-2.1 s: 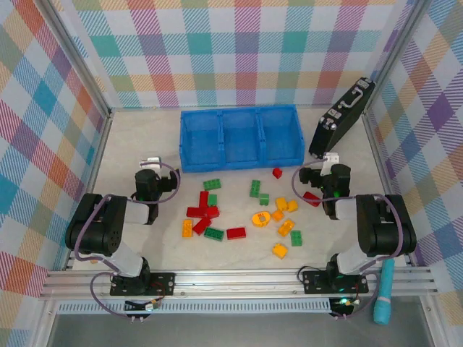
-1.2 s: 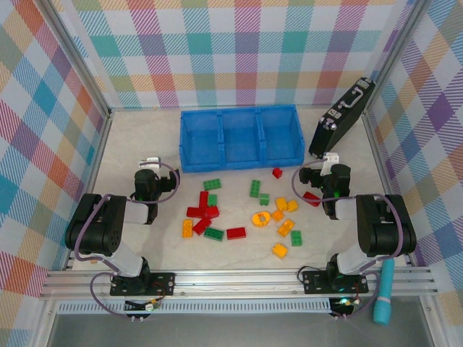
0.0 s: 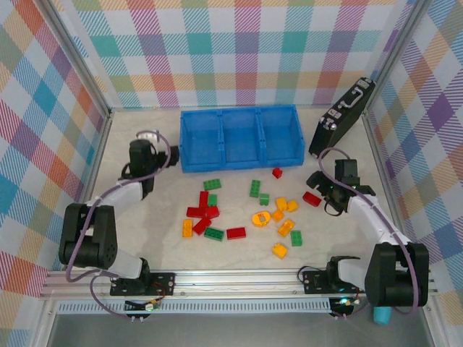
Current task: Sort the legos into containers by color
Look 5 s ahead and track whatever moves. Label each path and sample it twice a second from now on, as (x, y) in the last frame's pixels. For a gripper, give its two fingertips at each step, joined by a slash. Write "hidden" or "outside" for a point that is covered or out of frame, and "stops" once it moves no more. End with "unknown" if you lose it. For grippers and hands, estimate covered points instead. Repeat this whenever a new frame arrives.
red rectangular brick: (312, 199) (312, 199) (312, 199) (312, 201) (313, 202) (301, 142) (282, 137) (279, 146) hidden hidden hidden
robot's left gripper: (148, 149)/(173, 148) (165, 128)/(192, 134) (159, 124)/(189, 131) (159, 126)/(188, 134) (158, 124)/(188, 132) (158, 119)/(188, 127) (156, 114)/(187, 124) (155, 117)/(186, 127) (155, 117)/(186, 128) (155, 118)/(186, 129) (151, 120)/(183, 131)
robot's right gripper: (313, 182)/(331, 198) (309, 189)/(326, 205) (307, 192)/(323, 206) (308, 196)/(323, 205) (306, 196)/(320, 204) (291, 138)/(306, 142) (274, 134)/(287, 134) (270, 137)/(288, 137) (272, 157)/(291, 154) (271, 177)/(288, 174) (269, 175)/(283, 172)

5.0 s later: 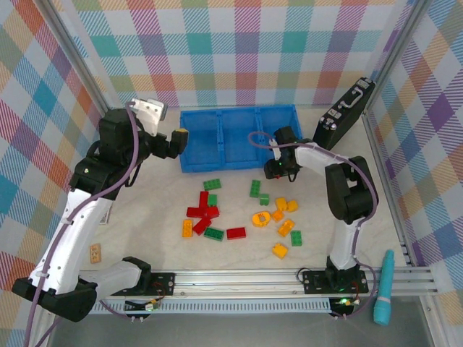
small red brick: (277, 173) (277, 173) hidden (282, 148) (279, 150) (274, 152) (269, 154) stops
robot's left gripper: (151, 119)/(182, 131) (150, 119)/(181, 131) (150, 121)/(181, 133) (148, 123)/(179, 135) (148, 122)/(180, 135) (149, 124)/(180, 136) (151, 126)/(181, 138) (153, 126)/(183, 139) stops
robot's right gripper: (269, 175)/(283, 172) (272, 174)/(279, 172) (280, 165)/(285, 163) (276, 137)/(281, 135) (276, 141)/(283, 139) (281, 143)/(295, 141) (292, 203)/(309, 205) (288, 206)/(305, 208) (289, 208)/(302, 210) (289, 207)/(299, 208) (286, 188)/(293, 189)

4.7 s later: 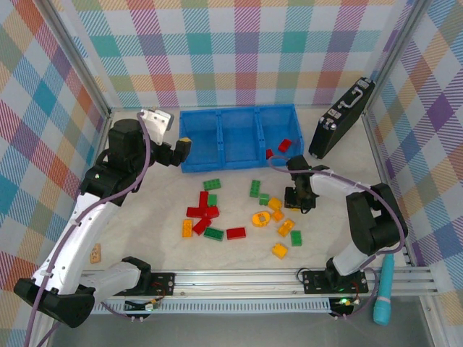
yellow curved brick: (294, 206) hidden hidden hidden hidden hidden (244, 158) stops
long yellow brick: (286, 228) (286, 228) (286, 228) (286, 228) (286, 228) (286, 228) (286, 228) (286, 228) (282, 228) (281, 230) (267, 204)
robot's right gripper: (290, 206)/(297, 207) (277, 155)/(284, 155) (233, 133)/(240, 131) (234, 145)/(240, 142) (233, 150)/(245, 145) (252, 157)/(269, 154) (282, 208)/(301, 211) (282, 222)/(299, 227) (277, 222)/(292, 228) (277, 224)/(289, 227) (277, 223)/(285, 226)

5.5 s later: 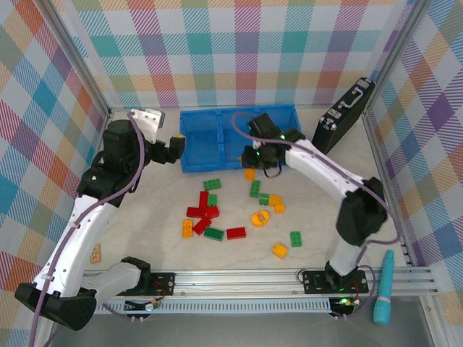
long yellow brick: (250, 171) (218, 134) (226, 132) (242, 140) (239, 145) stops
robot's left gripper: (148, 127)/(178, 136) (137, 122)/(170, 134) (145, 113)/(175, 127) (147, 111)/(177, 126) (145, 117)/(175, 133) (142, 112)/(174, 127) (146, 109)/(177, 122) (144, 110)/(176, 123) stops
robot's right gripper: (246, 164)/(254, 164) (212, 127)/(219, 125) (221, 123)/(227, 121) (237, 133)/(243, 131) (233, 143)/(244, 138) (245, 141)/(261, 136) (270, 186)/(287, 188) (269, 198)/(286, 201) (265, 195)/(279, 198) (266, 196)/(280, 198) (265, 200)/(279, 200)

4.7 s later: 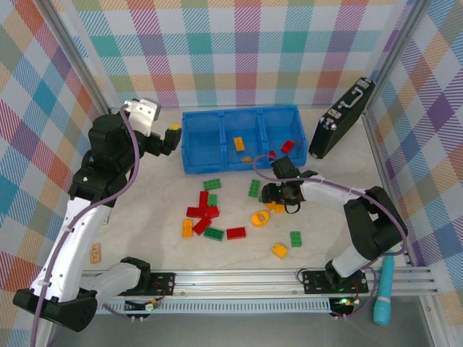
yellow square brick: (271, 204) (271, 205) (271, 206) (271, 206) hidden hidden hidden hidden hidden (236, 157) (236, 157)
small orange brick: (279, 208) (279, 209) (279, 211) (279, 213) (279, 215) (278, 219) stops
robot's right gripper: (266, 198)/(281, 199) (264, 203)/(278, 202) (265, 208)/(276, 206) (267, 210)/(278, 210) (266, 205)/(273, 205) (274, 204)/(282, 204) (253, 162)/(261, 160) (238, 152)/(245, 150) (238, 153)/(252, 148) (274, 196)/(292, 196) (275, 217)/(292, 222)

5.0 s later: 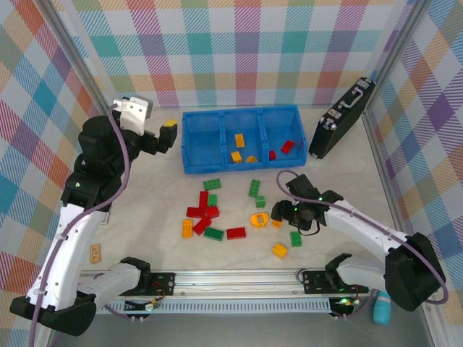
small orange brick: (277, 222) (278, 222) (281, 223) hidden hidden (243, 155) hidden (245, 153) (245, 153) (245, 153) hidden
robot's left gripper: (137, 108)/(170, 120) (134, 111)/(168, 123) (133, 112)/(167, 124) (125, 112)/(161, 125) (123, 114)/(159, 126) (126, 115)/(162, 127) (126, 116)/(161, 128) stops
robot's right gripper: (275, 217)/(292, 222) (272, 219)/(287, 226) (277, 222)/(287, 226) (260, 182)/(267, 183) (237, 143)/(244, 141) (233, 152)/(244, 148) (247, 169)/(265, 165) (259, 217)/(283, 218) (248, 223)/(272, 221) (253, 225)/(272, 221) (244, 201)/(258, 197)

